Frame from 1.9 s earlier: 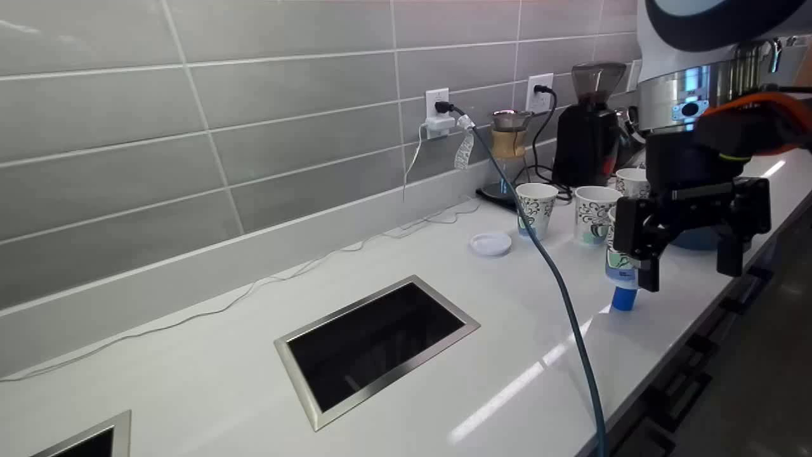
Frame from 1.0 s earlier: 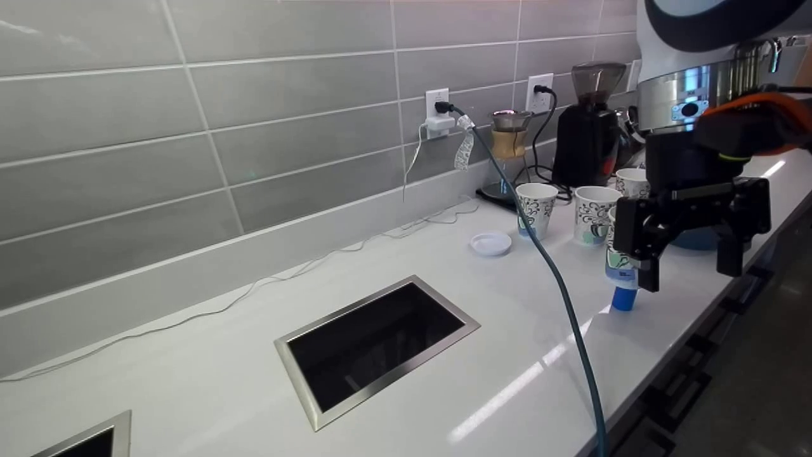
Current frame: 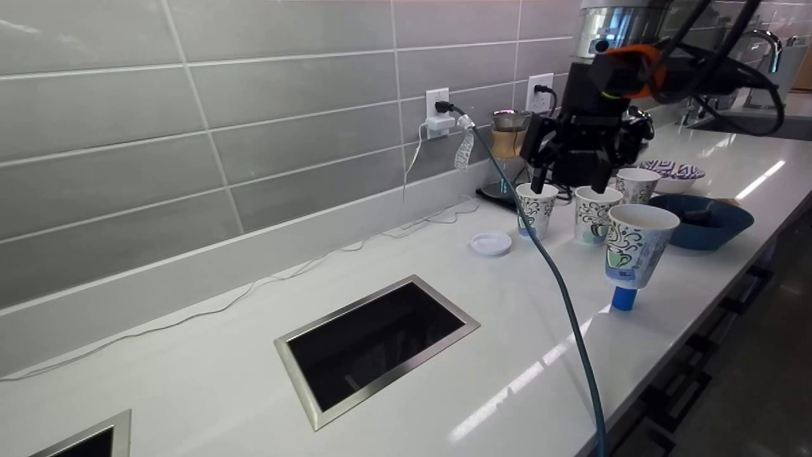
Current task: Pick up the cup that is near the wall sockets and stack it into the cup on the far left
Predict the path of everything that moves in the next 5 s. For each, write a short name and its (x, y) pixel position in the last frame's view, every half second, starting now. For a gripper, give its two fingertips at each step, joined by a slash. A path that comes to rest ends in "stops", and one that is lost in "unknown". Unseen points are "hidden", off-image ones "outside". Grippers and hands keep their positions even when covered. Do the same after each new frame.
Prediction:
patterned paper cup: (534, 211) (534, 211) (534, 211) (534, 211) (534, 211) (534, 211) (530, 204) (528, 195) (563, 174) (612, 154) (655, 146)
gripper: (595, 191)/(539, 192) (606, 168)/(555, 163) (605, 181)/(556, 169) (586, 196)/(543, 181) (577, 203)/(542, 189) (568, 206)/(544, 196) (552, 201)/(547, 199) (546, 191)/(545, 191) (573, 164)/(572, 164) (650, 136)/(648, 136) (702, 113)/(700, 113)

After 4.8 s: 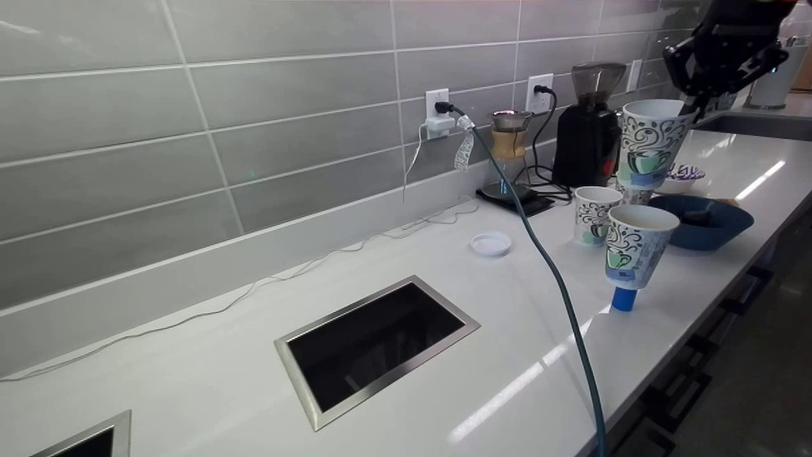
patterned paper cup: (651, 143) (662, 149) (674, 155) (671, 171) (661, 180) (651, 190) (644, 204) (641, 210) (641, 219) stops
gripper: (688, 122)/(686, 122) (709, 113)/(707, 112) (716, 132)/(714, 131) (710, 152)/(708, 152) (699, 157)/(697, 157) (684, 168)/(682, 168) (678, 185)/(677, 185) (675, 196)/(673, 196) (674, 204)/(672, 204) (674, 206)/(672, 206) (688, 213)/(663, 210)

